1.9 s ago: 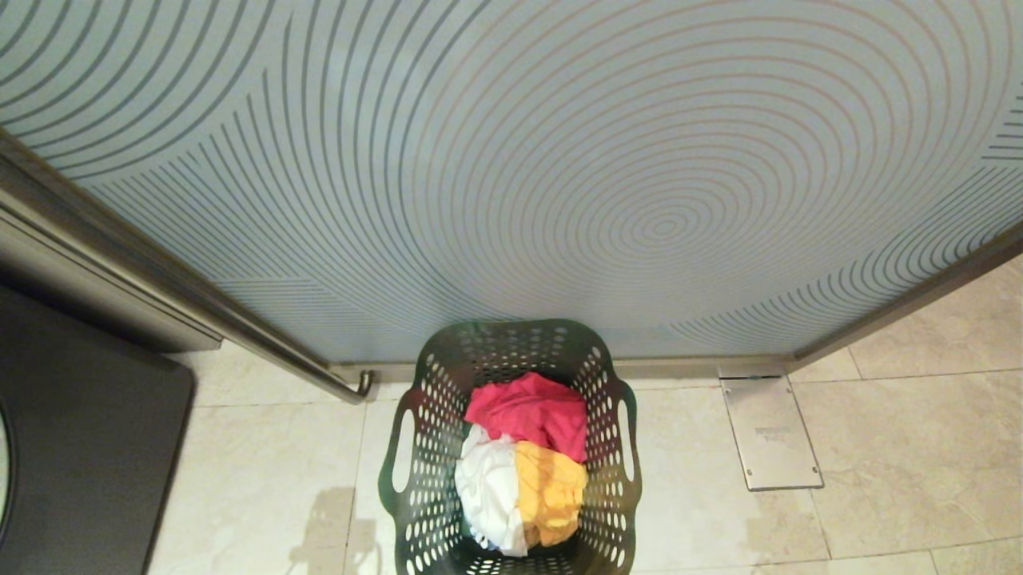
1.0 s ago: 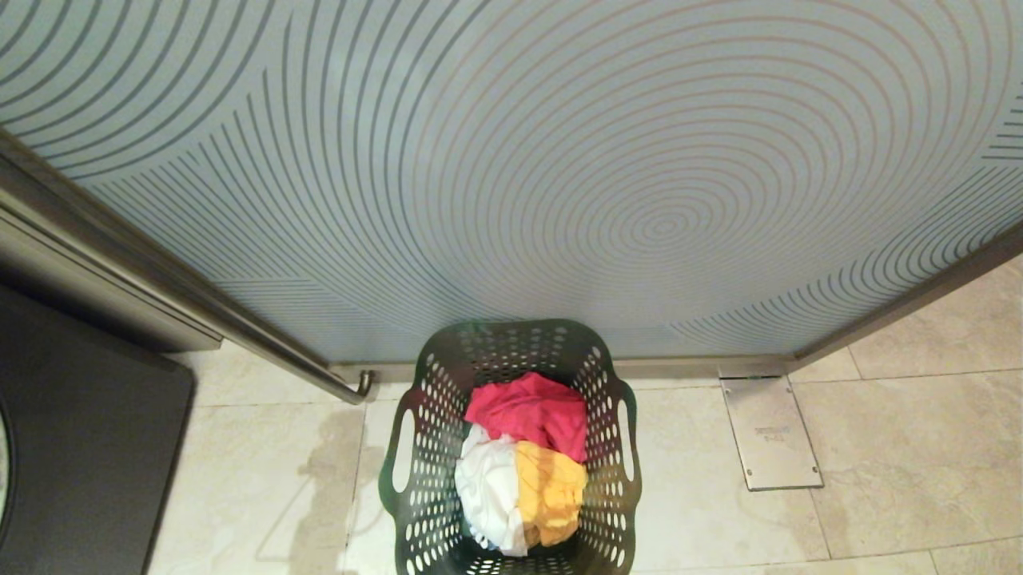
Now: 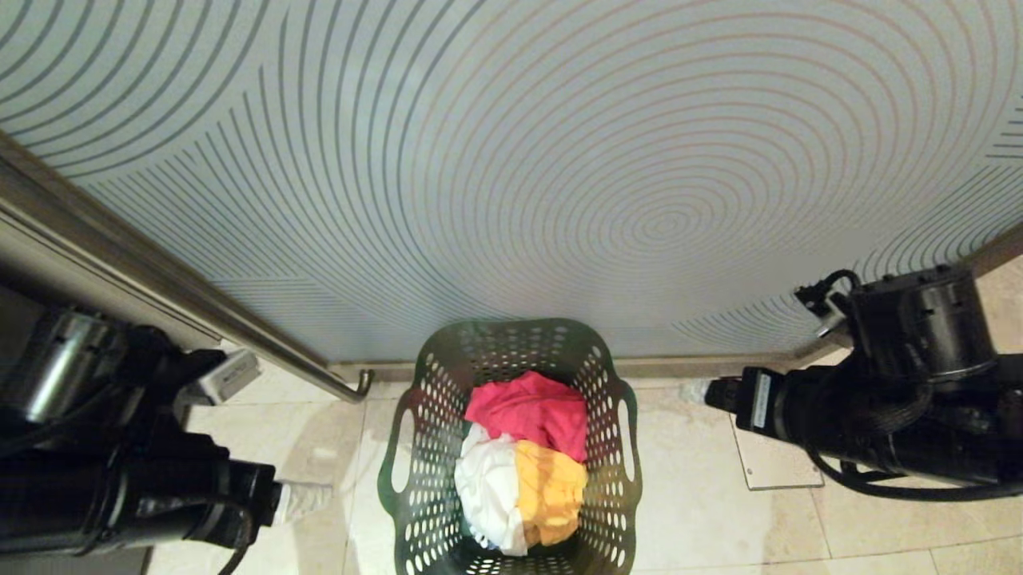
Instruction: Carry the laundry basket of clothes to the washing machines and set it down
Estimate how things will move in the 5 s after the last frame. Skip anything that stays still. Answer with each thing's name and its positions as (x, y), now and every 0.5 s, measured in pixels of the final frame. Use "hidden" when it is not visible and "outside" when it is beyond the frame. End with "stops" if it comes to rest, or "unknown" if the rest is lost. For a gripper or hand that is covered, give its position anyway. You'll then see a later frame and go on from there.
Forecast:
robot's left gripper: (278, 487) (336, 476) (375, 453) (401, 466) (422, 472) (446, 457) (458, 464) (463, 464) (465, 460) (464, 462) (440, 478)
robot's right gripper: (733, 397) (676, 423) (635, 413) (617, 413) (607, 417) (601, 424) (590, 424) (588, 429) (588, 426) (593, 420) (602, 418)

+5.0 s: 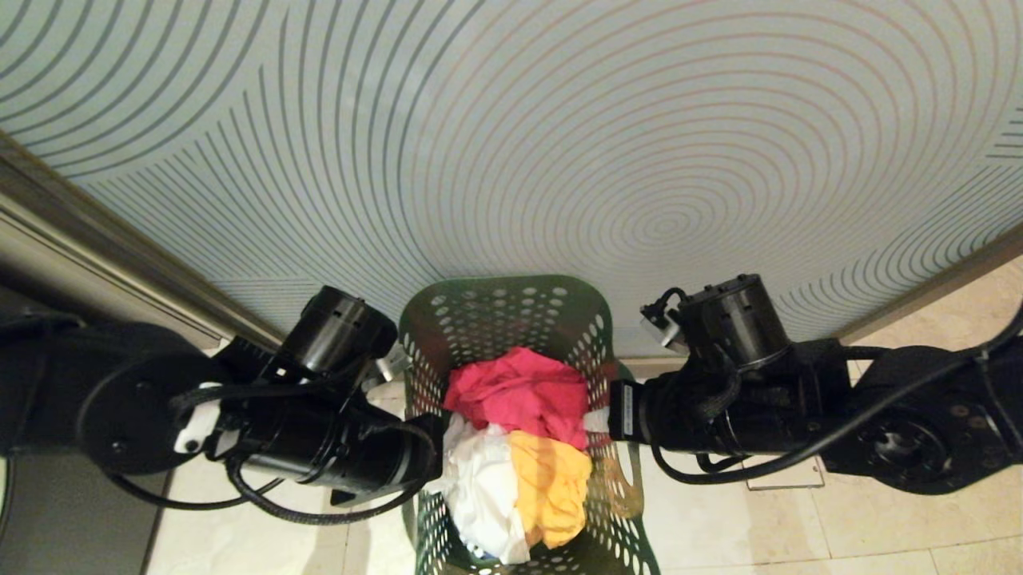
green laundry basket with clothes: (516, 438) (503, 435) (503, 438) (503, 444) (502, 452) (502, 457) (503, 463) (505, 469) stops
robot's left gripper: (440, 478) (407, 501) (417, 505) (418, 508) (422, 513) (424, 517) (424, 520) (427, 526) stops
robot's right gripper: (602, 418) (613, 420) (612, 416) (609, 417) (608, 419) (606, 422) (607, 424) (610, 431) stops

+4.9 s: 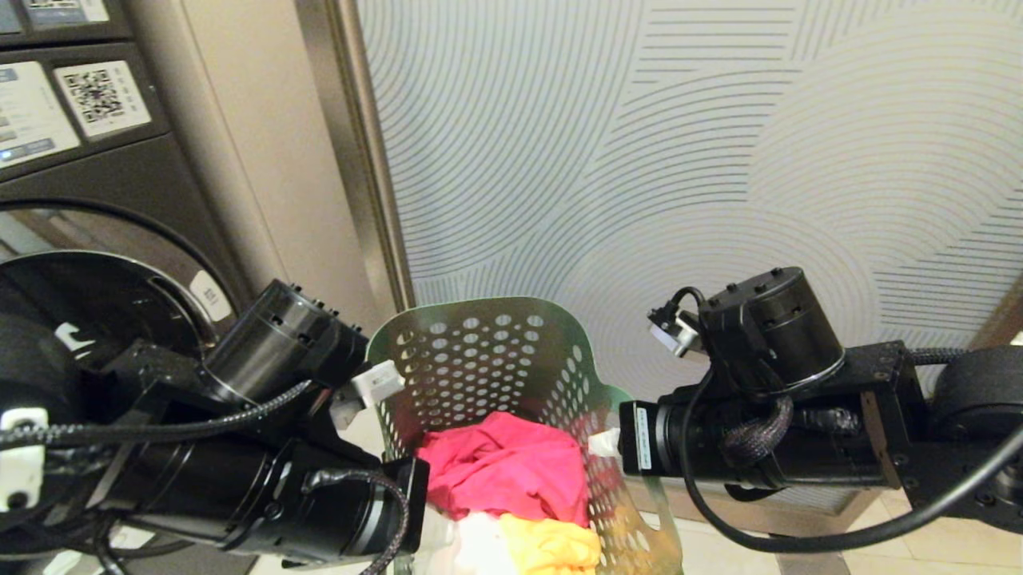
green laundry basket with clothes: (504, 476) (504, 477) (504, 478) (504, 481) (501, 484) (498, 489) (500, 493) (500, 495) (520, 498) (558, 499) (616, 492)
robot's left gripper: (431, 533) (427, 538) (426, 539) (425, 539) (417, 552) (415, 555) (414, 558) (413, 564) (417, 558) (449, 521) (536, 493)
robot's right gripper: (609, 439) (609, 439) (611, 441) (613, 454) (611, 460) (608, 466) (610, 473) (611, 476) (614, 472) (656, 438) (713, 417)

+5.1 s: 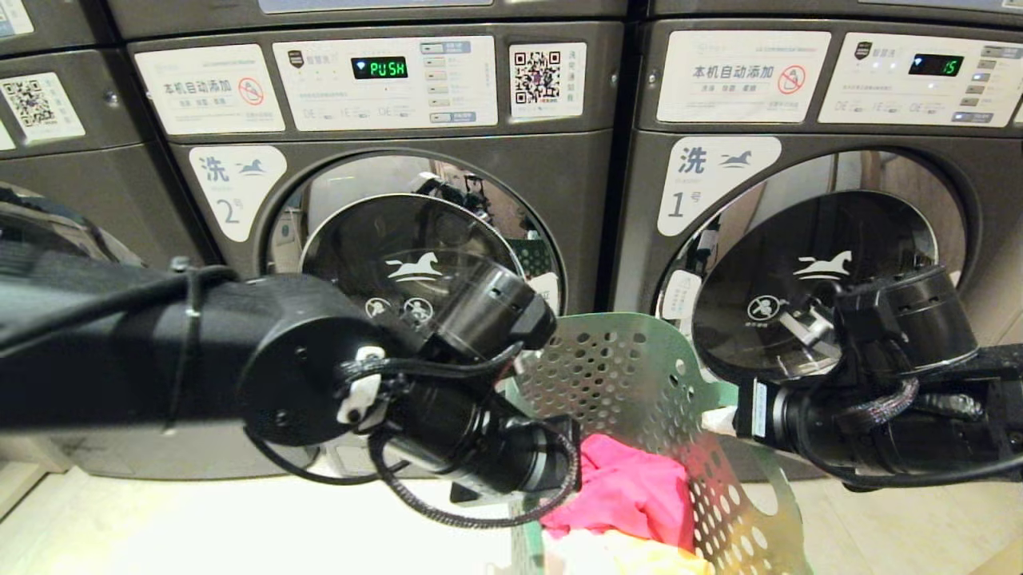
green laundry basket with clothes: (636, 489) (684, 474) (696, 470) (698, 469) (700, 468) (687, 471) (680, 472) (675, 468) (670, 467) (673, 470) (684, 467)
robot's left gripper: (561, 485) (626, 463) (663, 457) (676, 478) (668, 480) (646, 467) (643, 472) (637, 469) (628, 468) (614, 444) (566, 436)
robot's right gripper: (725, 414) (759, 401) (786, 411) (784, 416) (761, 412) (753, 428) (745, 435) (737, 427) (735, 427) (744, 428) (765, 426)

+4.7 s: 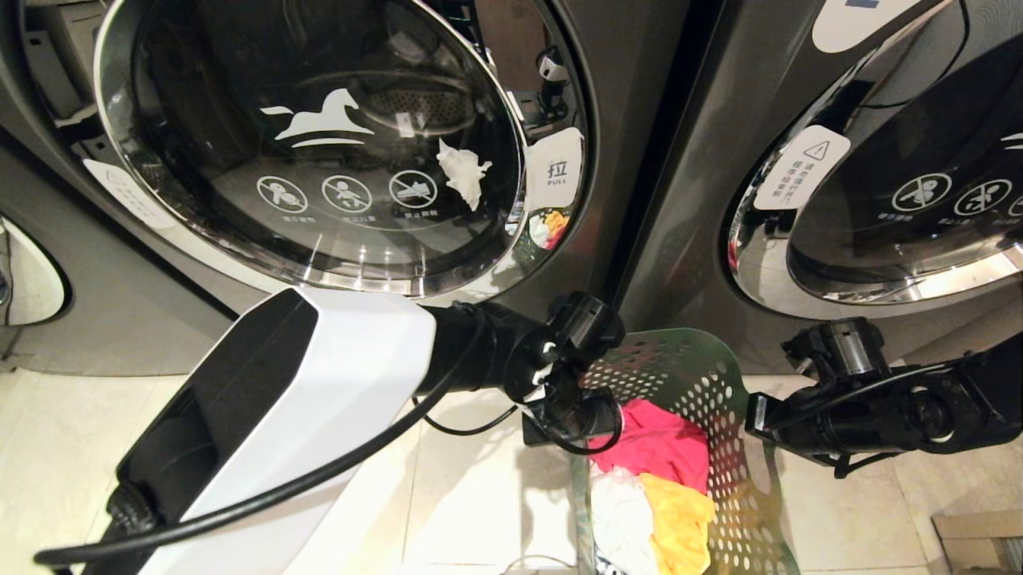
green laundry basket with clothes: (675, 471) (692, 463) (709, 455) (720, 453) (726, 455) (729, 460) (726, 461) (728, 459) stops
robot's left gripper: (589, 434) (561, 426) (571, 415) (575, 418) (582, 423) (586, 429) (586, 430) (585, 430) (579, 432) (545, 419) (456, 427)
robot's right gripper: (756, 428) (785, 424) (820, 416) (818, 409) (812, 397) (822, 426) (826, 420) (828, 415) (829, 424) (862, 424) (936, 424)

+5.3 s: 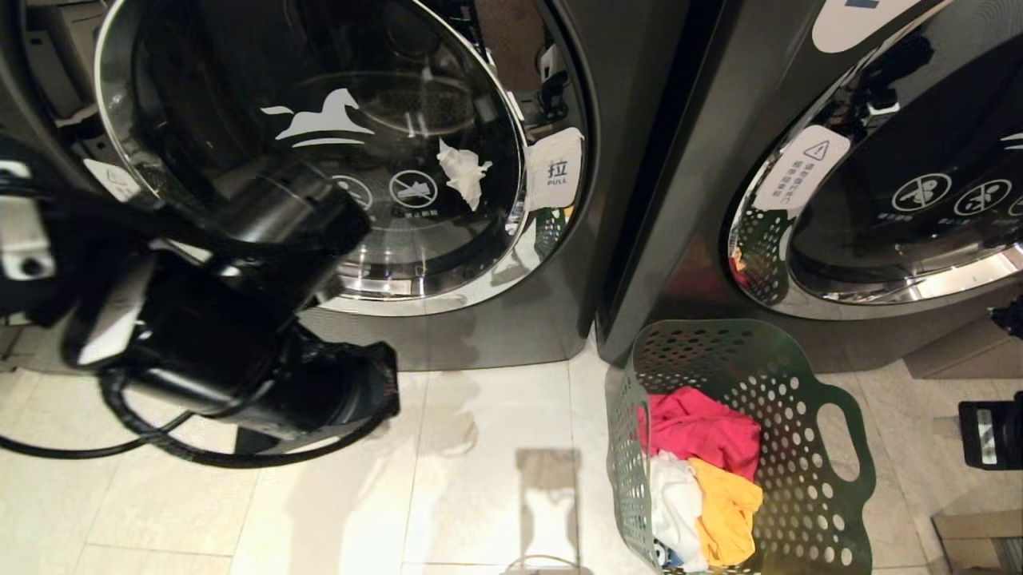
robot's left gripper: (373, 423) (121, 504) outside outside outside outside outside outside outside stops
robot's right gripper: (974, 421) (976, 524) outside outside outside outside outside outside stops

